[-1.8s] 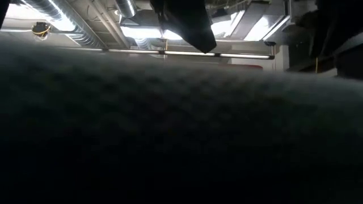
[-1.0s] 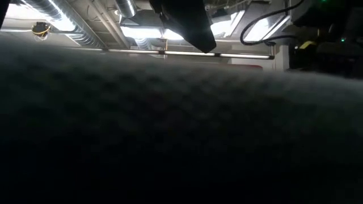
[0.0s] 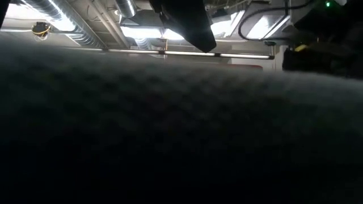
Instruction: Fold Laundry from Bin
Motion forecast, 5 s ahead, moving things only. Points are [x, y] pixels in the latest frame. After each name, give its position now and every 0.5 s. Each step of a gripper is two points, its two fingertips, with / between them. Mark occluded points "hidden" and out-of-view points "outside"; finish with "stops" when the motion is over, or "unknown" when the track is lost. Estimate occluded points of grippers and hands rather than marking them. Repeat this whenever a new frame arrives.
light blue jeans: [181, 130] [181, 130] [181, 130] [181, 130] [181, 130] [181, 130] [181, 130] [181, 125] [181, 121] stops
left gripper: [205, 52]/[216, 46] [206, 52]/[216, 46] [207, 54]/[217, 49] [213, 55]/[223, 49] [205, 80]/[213, 77] [204, 101]/[212, 98] [199, 113]/[206, 111] [194, 109]/[201, 107] [198, 98]/[204, 96] [199, 93]/[205, 90] [213, 103]/[219, 101]
right gripper: [303, 113]/[315, 113] [303, 88]/[315, 88] [314, 97]/[325, 97] [322, 102]/[333, 102] [319, 88]/[330, 88] [291, 76]/[301, 76] [258, 84]/[267, 84] [252, 84]/[261, 84] [248, 62]/[257, 63] [239, 56]/[250, 59] [240, 83]/[250, 84]

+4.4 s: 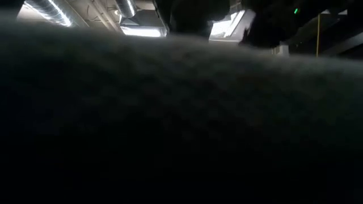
light blue jeans: [181, 121] [181, 120] [181, 120] [181, 119] [181, 118] [181, 118] [181, 118] [181, 120] [181, 126] [181, 130] [181, 130]
left gripper: [196, 91]/[202, 88] [210, 101]/[217, 99] [220, 108]/[226, 105] [220, 104]/[227, 101] [213, 94]/[220, 91] [208, 88]/[214, 86] [207, 99]/[214, 96] [193, 109]/[200, 106] [186, 114]/[193, 111] [193, 113]/[200, 111] [204, 109]/[211, 106]
right gripper: [238, 51]/[250, 54] [240, 78]/[250, 79] [240, 95]/[248, 95] [238, 94]/[247, 94] [240, 87]/[249, 87] [264, 80]/[273, 80] [310, 92]/[319, 92] [318, 113]/[326, 113] [308, 120]/[317, 120] [302, 119]/[311, 119] [312, 112]/[320, 112]

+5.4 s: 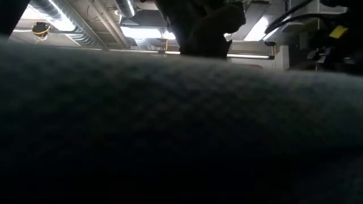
left gripper: [210, 105]/[217, 102] [218, 111]/[225, 108] [208, 100]/[215, 98] outside outside outside outside outside outside outside outside
right gripper: [335, 105]/[343, 105] outside outside outside outside outside [323, 96]/[337, 96] [308, 89]/[335, 89] stops

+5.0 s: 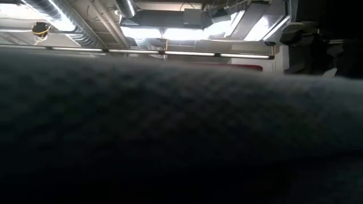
light blue jeans: [181, 133] [180, 119] [179, 110] [196, 104] [267, 89] [281, 96] [292, 109] [290, 115] [289, 117] stops
right gripper: [306, 88]/[335, 88] [303, 75]/[320, 75] [301, 68]/[312, 68] outside outside outside outside outside outside outside outside

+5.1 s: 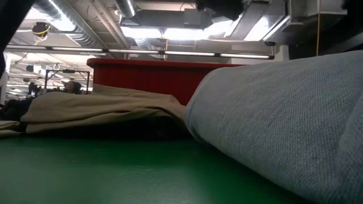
light blue jeans: [289, 120] [289, 120] [289, 120] [289, 120] [289, 120] [289, 120] [289, 121] [289, 122] [289, 122] [290, 125] [293, 129]
left gripper: outside outside outside [148, 53]/[153, 48] [150, 50]/[154, 45] [151, 48]/[156, 42] [148, 44]/[165, 36] [142, 38]/[179, 26] [157, 33]/[199, 22] [205, 68]/[228, 59] [247, 116]/[255, 107]

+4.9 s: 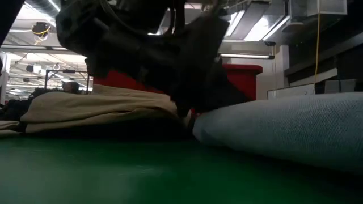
light blue jeans: [292, 129] [296, 127] [296, 129] [296, 129] [296, 130] [292, 137] [255, 108] [255, 108] [251, 118] [216, 130] [181, 108]
left gripper: [250, 114]/[257, 105] [236, 124]/[245, 113] [275, 28]/[278, 20] [274, 42]/[281, 29] [270, 96]/[288, 86] [221, 151]/[241, 143] [159, 113]/[175, 107] [224, 52]/[233, 44] [189, 135]/[203, 126] [150, 167]/[176, 156] outside
right gripper: outside outside outside outside [329, 73]/[349, 78] [322, 76]/[343, 79] outside outside outside outside outside

